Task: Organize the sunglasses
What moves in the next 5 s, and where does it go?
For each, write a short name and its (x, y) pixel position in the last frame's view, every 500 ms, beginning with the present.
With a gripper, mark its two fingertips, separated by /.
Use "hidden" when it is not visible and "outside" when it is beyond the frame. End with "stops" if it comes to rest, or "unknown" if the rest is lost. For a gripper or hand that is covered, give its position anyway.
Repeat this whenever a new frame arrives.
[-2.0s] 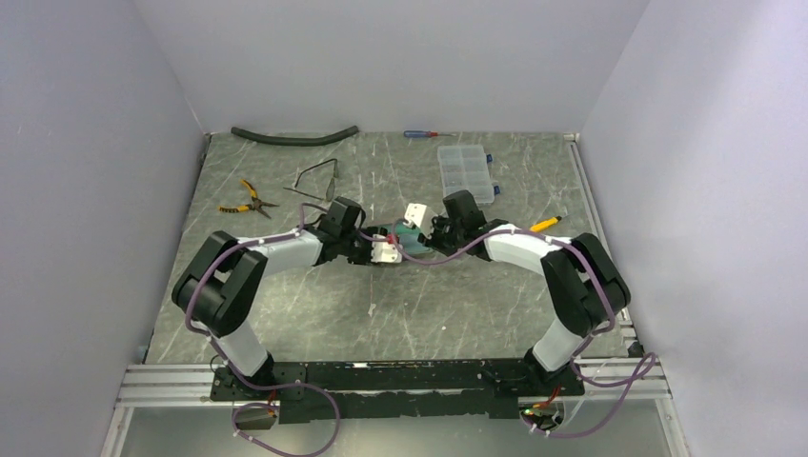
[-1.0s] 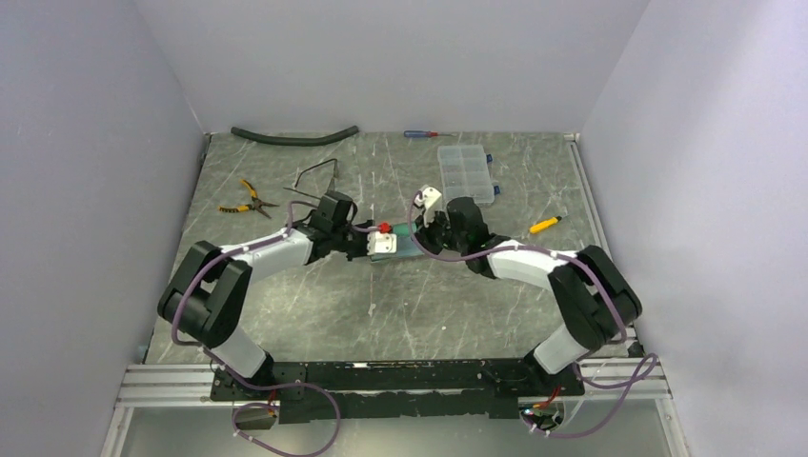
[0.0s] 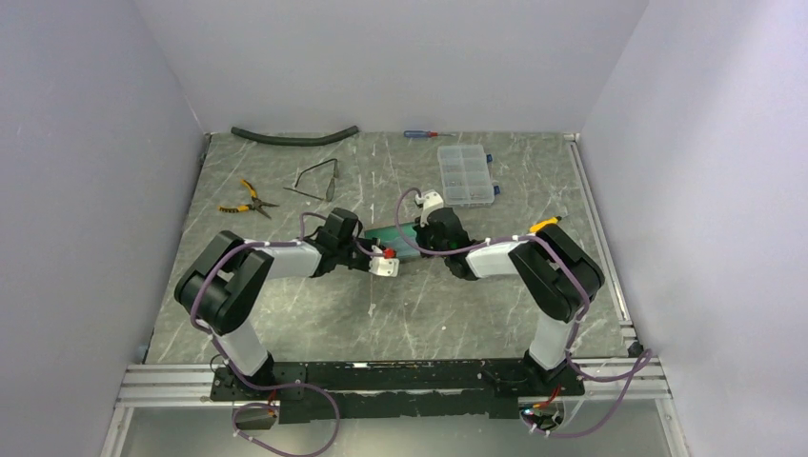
dark aviator sunglasses: (316, 181) (316, 181) hidden (316, 181) (316, 180) (317, 177) (334, 184) (348, 206) (352, 213) (370, 222) (381, 223)
robot's left gripper: (380, 253)/(380, 255) (375, 250)/(375, 255) (374, 227)/(376, 243) (318, 167)/(336, 181) (318, 185)/(331, 193) (326, 189)/(326, 189) (325, 196)/(325, 196) (347, 231)/(347, 231) (348, 237)/(348, 237) (356, 241)/(356, 241) (366, 238)/(366, 238)
robot's right gripper: (418, 239)/(418, 238) (416, 237)/(416, 236) (410, 230)/(411, 230) (410, 204)/(440, 184) (416, 215)/(446, 197) (418, 217)/(448, 200) (425, 183)/(458, 174) (385, 197)/(412, 185) (372, 210)/(394, 192) (412, 236)/(424, 206) (404, 232)/(410, 215)

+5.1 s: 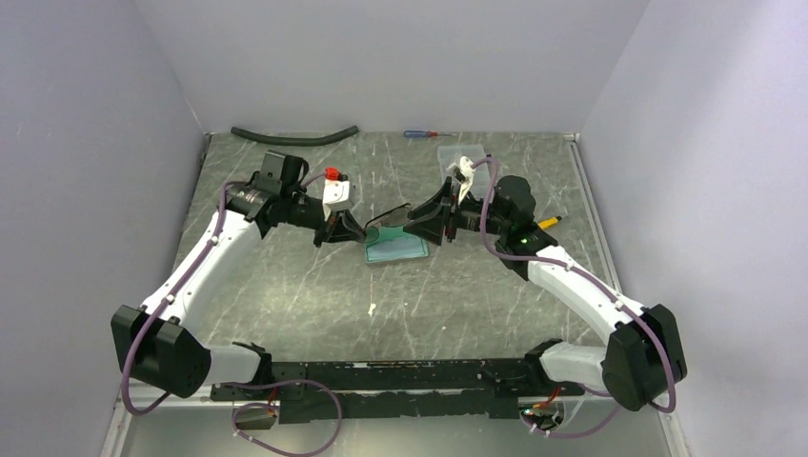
dark aviator sunglasses: (383, 222) (384, 225) (385, 226) (386, 226) (374, 233) (373, 237) (381, 235) (388, 230) stops
robot's left gripper: (367, 237)/(367, 237) (367, 240)/(367, 240) (369, 235)/(366, 253) (349, 213)/(350, 227) (370, 221)/(371, 230) (377, 214)/(378, 228) (355, 195)/(363, 217) (368, 224)/(375, 251) (372, 218)/(380, 246) (372, 224)/(379, 252) (374, 226)/(379, 250)
robot's right gripper: (404, 227)/(408, 215) (402, 228)/(402, 226) (401, 233)/(401, 232) (405, 233)/(405, 232) (391, 241)/(391, 240) (391, 235)/(391, 234) (398, 234)/(399, 234) (402, 232)/(402, 231) (402, 233)/(402, 232) stops

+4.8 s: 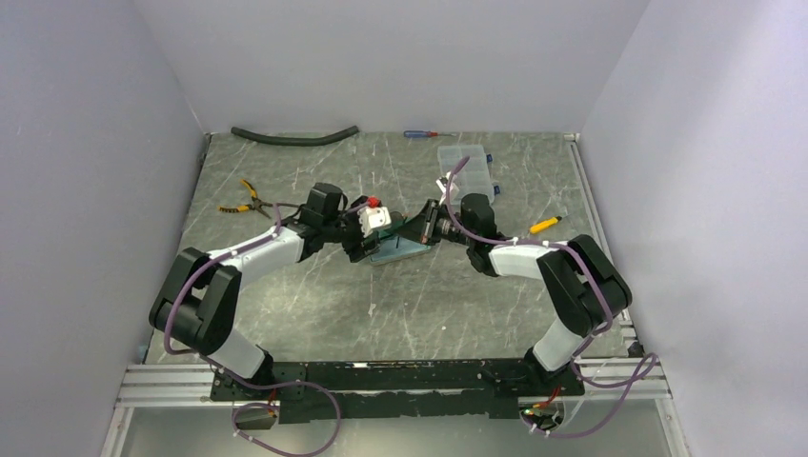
dark aviator sunglasses: (388, 230) (388, 232) (391, 237) (396, 242) (404, 244) stops
robot's left gripper: (373, 225)/(379, 251) (375, 226)/(380, 250) (376, 227)/(380, 250) (376, 226)/(381, 250) (378, 228)/(383, 249) (389, 240)/(391, 256) (392, 238)/(393, 248) (396, 240)/(397, 248) (398, 246)/(398, 249) (399, 247)/(399, 247) (389, 248)/(389, 248)
robot's right gripper: (394, 231)/(395, 231) (397, 237)/(399, 238) (405, 243)/(411, 245) (411, 252)/(421, 253) (430, 242)/(444, 244) (436, 226)/(446, 231) (433, 221)/(441, 226) (432, 229)/(443, 235) (431, 241)/(440, 247) stops

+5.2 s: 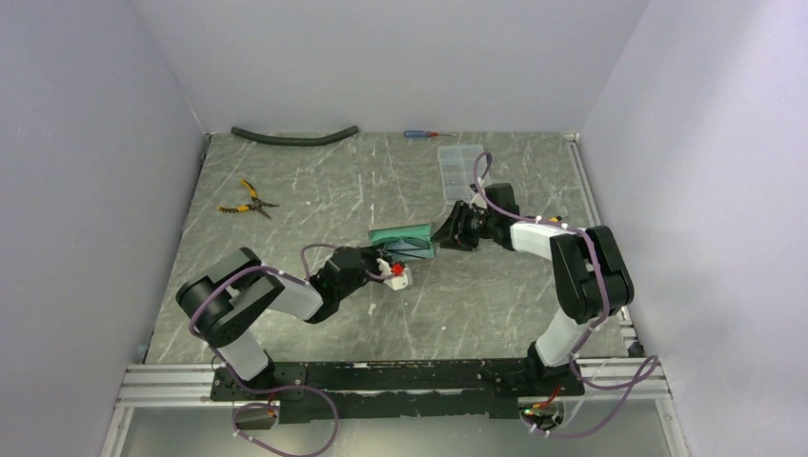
robot's left gripper: (387, 245)/(387, 245) (388, 240)/(388, 240) (389, 244)/(389, 244) (385, 248)/(386, 258) (382, 244)/(384, 264) (378, 239)/(383, 264) (351, 221)/(363, 242) (363, 230)/(369, 246) (370, 230)/(372, 236) stops
robot's right gripper: (431, 239)/(440, 244) (431, 238)/(439, 243) (427, 240)/(435, 244) (425, 242)/(433, 246) (424, 250)/(432, 251) (425, 255)/(432, 257) (420, 256)/(426, 258) (420, 253)/(426, 255) (419, 249)/(425, 251) (421, 249)/(427, 250) (422, 247)/(432, 249)

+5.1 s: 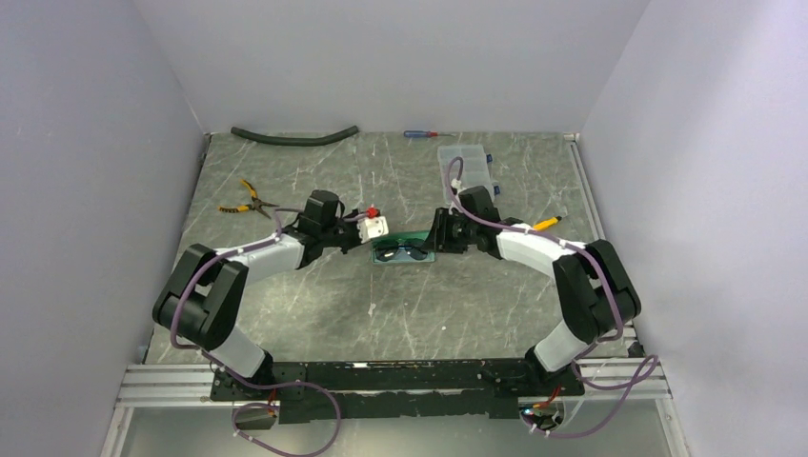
robot's left gripper: (371, 231)/(372, 236) (373, 234)/(374, 239) (373, 240)/(374, 245) (371, 251)/(370, 265) (362, 265)/(363, 287) (314, 241)/(339, 260) (303, 244)/(330, 257) (283, 243)/(314, 249) (233, 262)/(264, 252) stops
robot's right gripper: (423, 247)/(433, 248) (430, 236)/(440, 237) (427, 235)/(437, 236) (421, 249)/(431, 250) (420, 254)/(436, 253) (402, 245)/(417, 217) (399, 266)/(404, 235) (406, 246)/(420, 215) (497, 236)/(531, 234) (520, 244)/(554, 252) (533, 236)/(565, 252)

